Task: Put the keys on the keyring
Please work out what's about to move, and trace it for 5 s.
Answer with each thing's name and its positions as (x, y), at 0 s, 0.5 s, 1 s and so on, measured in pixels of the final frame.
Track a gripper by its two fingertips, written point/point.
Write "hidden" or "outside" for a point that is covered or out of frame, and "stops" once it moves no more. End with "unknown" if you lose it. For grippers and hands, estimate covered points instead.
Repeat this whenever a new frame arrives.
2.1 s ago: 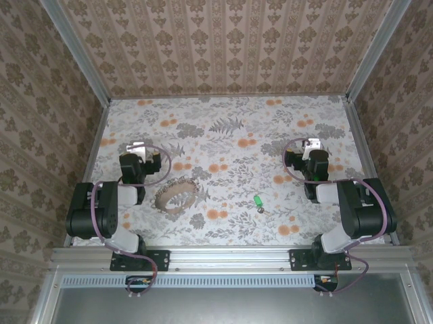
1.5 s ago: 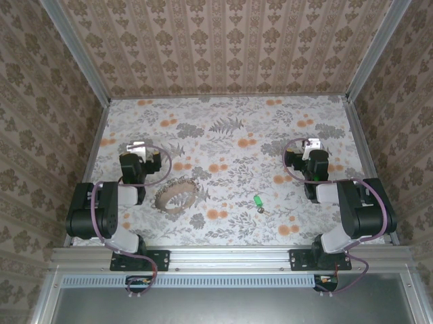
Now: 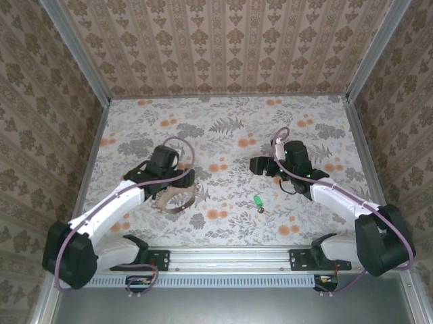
large metal keyring holder with small rings: (177, 195) (177, 195) (177, 195) (177, 195) (177, 195) (177, 195) (178, 196) (180, 195) (182, 195) (196, 185) (213, 172)
robot's left gripper: (170, 171)/(189, 174) (190, 183)/(200, 188) (191, 186)/(198, 190) (193, 189)/(199, 192) (193, 189)/(199, 193) (192, 190)/(198, 194) (194, 188)/(200, 191) (196, 189)/(198, 191) (199, 187)/(199, 187) (211, 171)/(211, 171) (221, 154)/(221, 154)
robot's right gripper: (251, 162)/(266, 162) (243, 172)/(257, 172) (242, 174)/(257, 174) (242, 176)/(257, 176) (241, 175)/(256, 175) (241, 175)/(256, 175) (241, 175)/(256, 175) (241, 175)/(256, 175) (241, 174)/(255, 174) (235, 166)/(246, 165) (233, 157)/(240, 156)

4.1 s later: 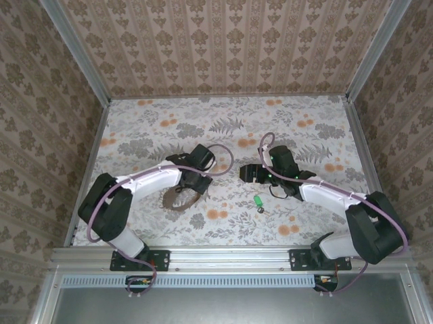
large metal keyring holder with small rings: (183, 195) (199, 182) (216, 170) (225, 163) (232, 159) (237, 158) (236, 159) (235, 161) (237, 161) stops
robot's left gripper: (201, 184)/(201, 184) (213, 168)/(213, 168) (222, 151)/(222, 151) (229, 144)/(229, 144) (231, 140)/(231, 140) stops
robot's right gripper: (240, 172)/(254, 172) (234, 165)/(244, 163) (234, 152)/(240, 151) (234, 142)/(237, 141) (238, 139)/(239, 138) (237, 140)/(238, 139) (238, 139)/(239, 137) (238, 139)/(239, 137) (238, 139)/(239, 137) (237, 138)/(238, 137) (235, 139)/(235, 139)

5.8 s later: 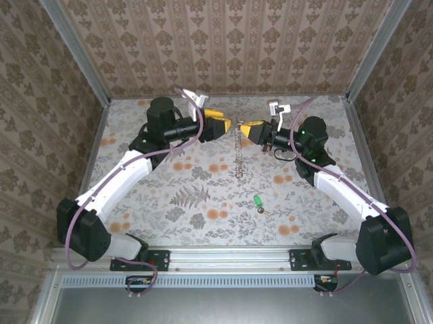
large metal keyring holder with small rings: (239, 149) (240, 140) (240, 132) (241, 127) (242, 128) (242, 128) (242, 127) (243, 127) (243, 131) (245, 136) (241, 137)
robot's left gripper: (223, 116)/(230, 122) (230, 111)/(233, 114) (229, 106)/(231, 109) (232, 100)/(233, 102) (233, 99)/(234, 101) (239, 104)/(239, 105) (242, 106)/(242, 107) (243, 110)/(243, 110) (240, 110)/(240, 110) (239, 115)/(239, 115) (239, 116)/(239, 116)
robot's right gripper: (242, 127)/(242, 126) (245, 110)/(246, 109) (246, 105)/(246, 105) (247, 104)/(247, 104) (246, 104)/(246, 104) (246, 104)/(246, 104) (246, 105)/(246, 104) (254, 102)/(255, 101) (260, 100)/(261, 98) (246, 113)/(246, 110) (245, 114)/(245, 111)

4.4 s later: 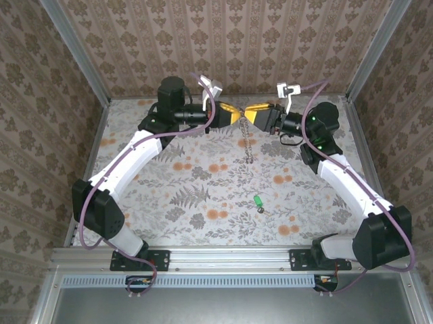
robot's left gripper: (239, 115)/(239, 115) (240, 116)/(240, 116) (239, 116)/(239, 116) (240, 117)/(240, 117) (240, 117)/(240, 117) (240, 118)/(240, 118) (240, 117)/(240, 117) (227, 99)/(232, 111) (233, 106)/(235, 113) (239, 111)/(240, 117) (242, 114)/(243, 118)
robot's right gripper: (246, 112)/(247, 109) (245, 114)/(245, 111) (245, 115)/(245, 112) stops

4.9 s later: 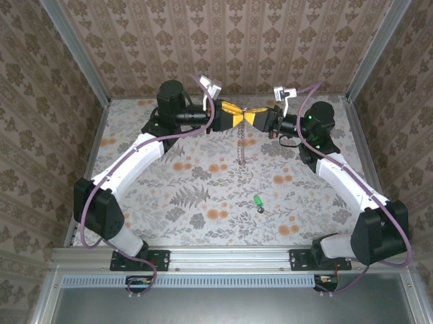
large metal keyring holder with small rings: (242, 137) (244, 135) (244, 136) (240, 136) (238, 137) (233, 140) (228, 145) (221, 151) stops
robot's left gripper: (242, 113)/(242, 118) (243, 115)/(243, 117) (243, 117)/(243, 117) (232, 122)/(232, 122) (232, 121)/(232, 121) (226, 123)/(226, 123) (219, 131)/(219, 131) (217, 134)/(217, 134) (214, 134)/(214, 135) stops
robot's right gripper: (245, 115)/(245, 114) (245, 115)/(245, 115) (252, 112)/(254, 109) (270, 125)/(275, 128) (270, 139)/(275, 143) (269, 159)/(276, 163) (263, 189)/(271, 191) (261, 201)/(270, 202) (255, 201)/(262, 201) (255, 204)/(262, 203) (256, 205)/(261, 204)

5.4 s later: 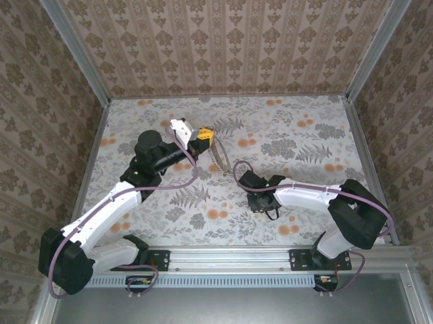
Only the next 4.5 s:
large metal keyring holder with small rings: (219, 151) (220, 149) (220, 150) (220, 150) (222, 151) (230, 152) (239, 153) (242, 150) stops
key with green tag: (260, 205) hidden hidden hidden (259, 169) (258, 159) (256, 148) (254, 141) (250, 138) (247, 139)
robot's left gripper: (213, 134)/(213, 134) (213, 134)/(213, 134) (213, 133)/(213, 133) (213, 134)/(214, 134) (216, 133)/(216, 133) (228, 135)/(228, 135) (238, 135)/(238, 136) (241, 136)/(241, 136) stops
robot's right gripper: (257, 205)/(263, 204) (259, 205)/(264, 204) (261, 205)/(263, 205) (261, 187)/(261, 187) (257, 168)/(257, 167) (256, 155)/(256, 155) (257, 143)/(258, 143) (255, 133)/(255, 133) (250, 133)/(251, 132) (248, 134)/(248, 134)

